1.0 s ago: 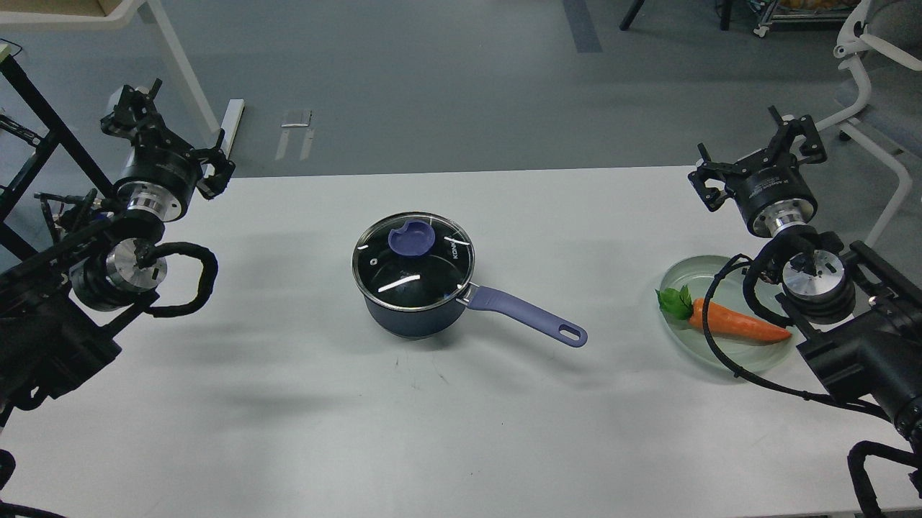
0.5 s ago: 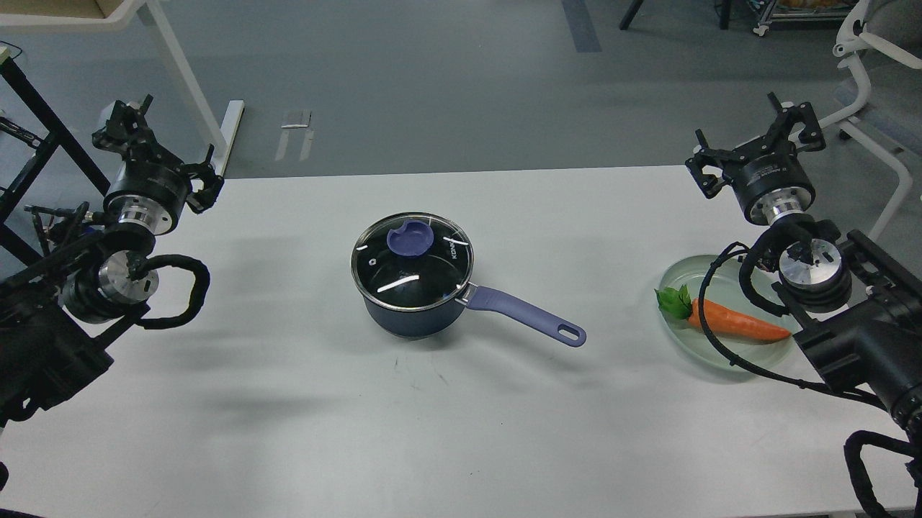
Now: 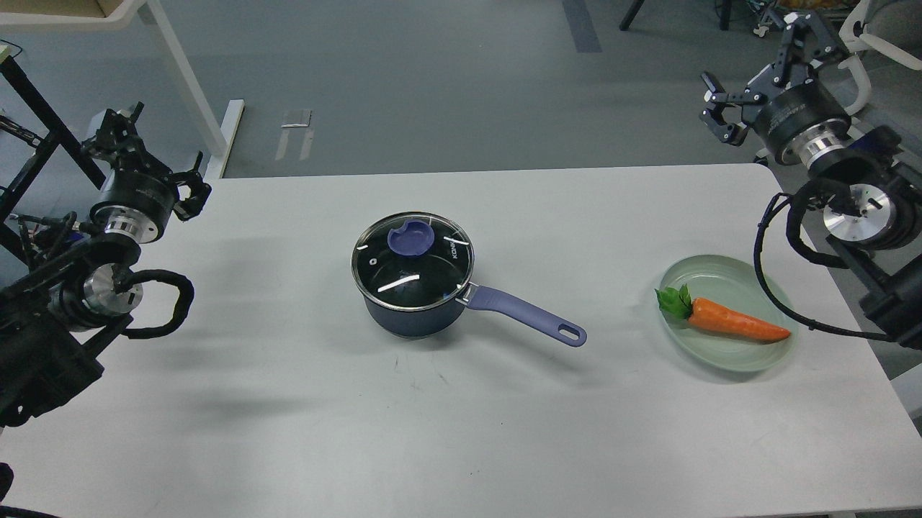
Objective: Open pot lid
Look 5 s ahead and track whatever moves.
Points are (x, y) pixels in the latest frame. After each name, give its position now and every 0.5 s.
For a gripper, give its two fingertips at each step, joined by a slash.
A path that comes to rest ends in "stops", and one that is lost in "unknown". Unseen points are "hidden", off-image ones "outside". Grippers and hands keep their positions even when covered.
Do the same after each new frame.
robot's left gripper: (133, 107)/(190, 151) (130, 91)/(184, 139) (112, 70)/(160, 126) (122, 57)/(170, 115) (189, 55)/(217, 115) (333, 115)/(310, 145) (409, 207)/(371, 191) (412, 224)/(374, 195) (433, 257)/(397, 222) (430, 257)/(402, 230) (431, 256)/(412, 236)
robot's right gripper: (767, 8)/(706, 69) (556, 32)/(583, 75) (475, 254)/(513, 217) (507, 317)/(530, 283) (518, 331)/(533, 310) (518, 326)/(530, 309) (515, 322)/(525, 308) (517, 324)/(526, 311) stops

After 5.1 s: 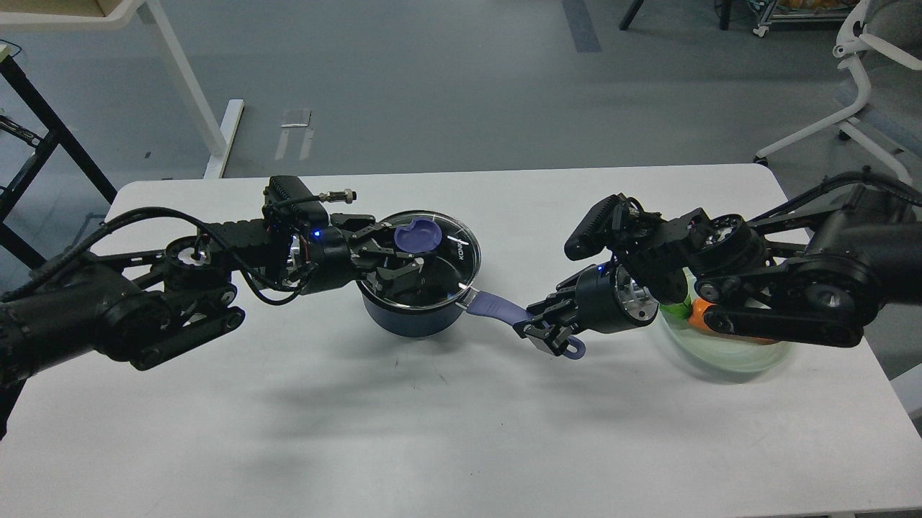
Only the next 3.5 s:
glass lid with blue knob: (421, 260) (276, 209) (194, 307) stops
robot's left gripper: (431, 250)/(412, 230) (272, 206)/(248, 192) (199, 295)/(172, 285) (207, 297)/(162, 282) (182, 206)/(134, 211) (108, 67)/(105, 120) (164, 32)/(205, 92) (197, 62)/(251, 111)
robot's right gripper: (519, 331)/(529, 316) (520, 327)/(530, 312) (520, 324)/(530, 310) (520, 323)/(531, 308) (510, 327)/(541, 288) (521, 173)/(564, 170) outside/(677, 30) outside/(694, 53)

